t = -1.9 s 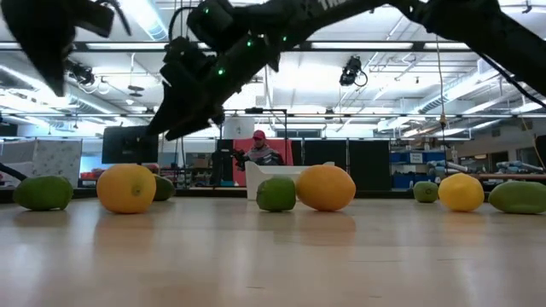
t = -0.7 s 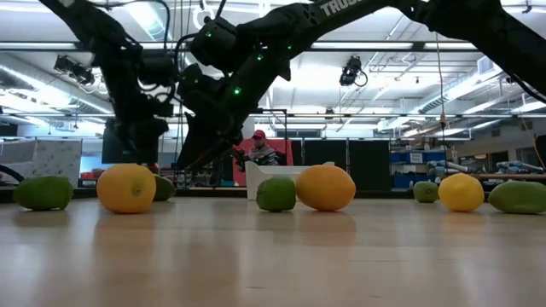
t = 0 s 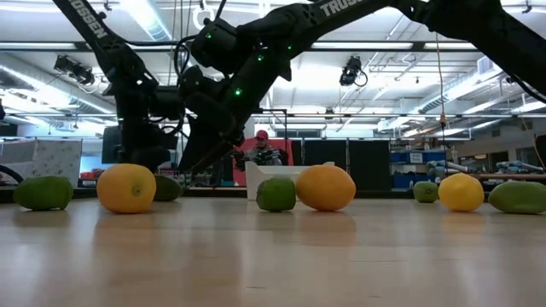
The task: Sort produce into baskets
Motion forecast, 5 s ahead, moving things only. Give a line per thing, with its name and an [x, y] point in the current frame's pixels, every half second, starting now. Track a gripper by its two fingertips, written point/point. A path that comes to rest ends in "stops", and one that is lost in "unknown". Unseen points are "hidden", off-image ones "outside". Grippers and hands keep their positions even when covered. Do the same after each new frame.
yellow-orange lemon: hidden [132, 143] [76, 110] hidden hidden hidden hidden hidden hidden hidden hidden
orange: [126, 188] [126, 188] [126, 188] [126, 188] [126, 188] [126, 188] [131, 188] [141, 187] [100, 126] [29, 35] [35, 40]
robot's left gripper: [139, 191]/[146, 195] [140, 146]/[147, 147] [81, 119]/[87, 113] outside outside outside outside outside outside [26, 22]/outside [38, 48]/outside
robot's right gripper: [181, 168]/[194, 171] [182, 169]/[195, 171] [189, 182]/[203, 179] [154, 160]/[175, 164] [131, 150]/[153, 158] [109, 143]/[136, 150] [117, 158]/[150, 167] [125, 179]/[156, 183] [75, 117]/[92, 135] outside/[31, 25] [11, 9]/[49, 40]

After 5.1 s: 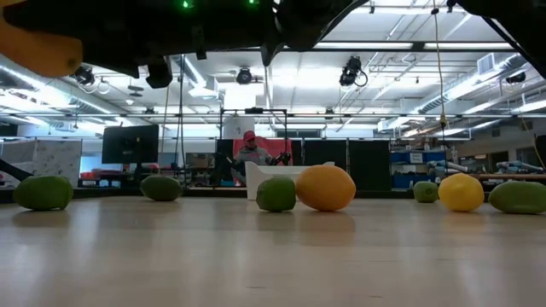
orange: [325, 188] [325, 188] [325, 188] [325, 188] [325, 188] [325, 188] [325, 188] [323, 188] [315, 186] [293, 159] [275, 130]
green lime: [276, 194] [276, 194] [276, 194] [276, 194] [276, 194] [276, 194] [276, 194] [274, 194] [267, 194] [261, 194] [259, 194]
robot's left gripper: [36, 57]/outside [54, 47]/[24, 22] outside outside outside [130, 117]/[109, 111] [208, 126]/[199, 115] [220, 120]/[216, 108] [222, 117]/[225, 105] [239, 133]/[248, 123] [259, 129]/[268, 119]
robot's right gripper: [13, 11]/[51, 42] [10, 4]/[52, 41] [95, 88]/[122, 109] [143, 115]/[162, 126] [243, 118]/[250, 117] [342, 158]/[341, 148] [343, 148]/[349, 157] [327, 163]/[333, 173] [316, 188]/[320, 195] [292, 156]/[296, 164] [279, 128]/[280, 138]

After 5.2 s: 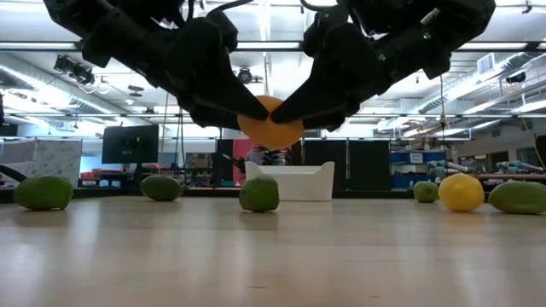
orange: [270, 122] [161, 83] [52, 44] hidden hidden hidden hidden hidden hidden hidden hidden
yellow lemon: [462, 193] [462, 193] [462, 193] [462, 193] [462, 193] [463, 193] [465, 193] [430, 178] [386, 158] [339, 126] [303, 77]
robot's left gripper: [262, 130]/[267, 118] [259, 128]/[263, 119] [116, 76]/[94, 52] outside outside outside [146, 101]/[128, 86] [181, 119]/[180, 110] [196, 112]/[199, 101] [245, 73]/[267, 50] [270, 69]/[291, 43]
robot's right gripper: [274, 120]/[275, 130] [275, 118]/[274, 128] [340, 159]/[334, 165] [367, 153]/[358, 161] [375, 164]/[367, 170] [438, 174]/[426, 172] [479, 177]/[451, 174] [469, 203]/[466, 196] [455, 204]/[454, 201] [320, 126]/[318, 126] [291, 86]/[295, 80]

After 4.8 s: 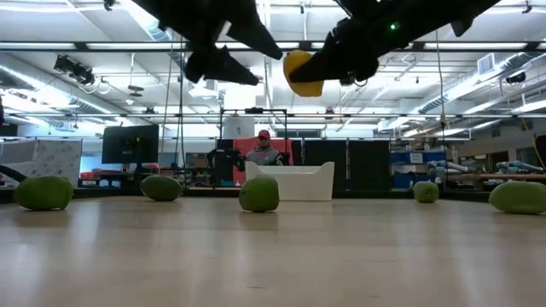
yellow lemon: [304, 73] [303, 84] [302, 83] [301, 81] [265, 84] [156, 61] [1, 31] hidden hidden hidden hidden
robot's left gripper: [258, 82]/[280, 58] [269, 77]/[290, 55] [289, 96]/[309, 72] [295, 86]/[308, 71] [277, 86]/[287, 78] [171, 70]/[168, 58] outside outside outside [76, 98]/[82, 107] [143, 145]/[152, 154]
robot's right gripper: [291, 81]/[294, 77] [290, 91]/[294, 85] [288, 88]/[292, 81] [286, 85]/[291, 79] [296, 103]/[306, 101] [305, 118]/[317, 116] [321, 140]/[333, 137] [320, 142]/[331, 139] [318, 140]/[329, 137] [307, 128]/[320, 128] [306, 131]/[318, 131]

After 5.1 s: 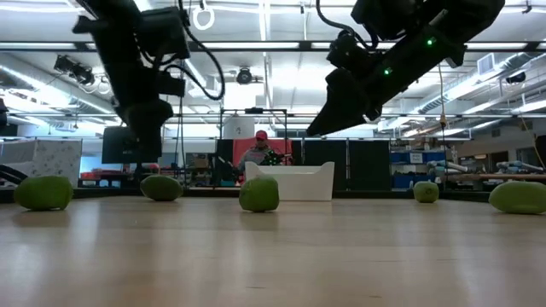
dark green avocado: [161, 188] [161, 188] [163, 188] [185, 178] [243, 115] [272, 99] [286, 92] [299, 101] [311, 120] hidden hidden
robot's left gripper: [150, 148]/[158, 156] [167, 162]/[170, 170] [164, 187]/[168, 196] [185, 181]/[187, 187] [260, 120]/[252, 105] [278, 111]/[273, 93] [296, 101]/[292, 79] [304, 96]/[299, 73] [308, 101]/[309, 81] [313, 86]/[320, 70] [316, 76]/[322, 63]
robot's right gripper: [308, 134]/[319, 133] [324, 155]/[335, 153] [323, 154]/[333, 152] [309, 135]/[322, 141] [300, 105]/[297, 106] [295, 86]/[287, 73] [297, 99]/[285, 83] [293, 94]/[286, 84] [328, 131]/[322, 136] [461, 84]/[448, 99] outside

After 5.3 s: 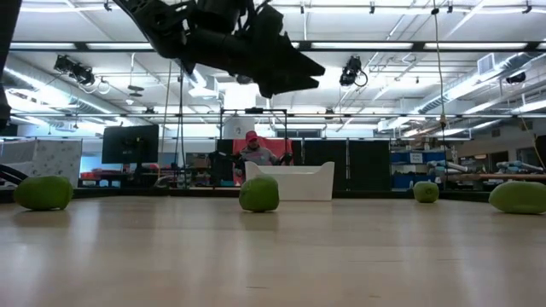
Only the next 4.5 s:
green fruit with stem mark: [426, 192] [426, 192] [426, 192] [426, 192] [426, 192] [424, 192] [410, 191] [381, 171] [362, 138] [357, 123]
robot's left gripper: [318, 84]/[323, 73] [320, 93]/[327, 83] [320, 96]/[326, 86] [318, 103]/[324, 94] [304, 131]/[307, 126] [304, 132]/[306, 128] [306, 128]/[309, 123] [314, 131]/[321, 119] [346, 141]/[353, 117] [360, 123]/[364, 107]
robot's right gripper: outside outside outside [435, 128]/[458, 116] [408, 168]/[432, 163] [413, 189]/[439, 187] [415, 192]/[427, 192] [381, 177]/[386, 174] [363, 136]/[364, 132] [358, 127]/[358, 123]

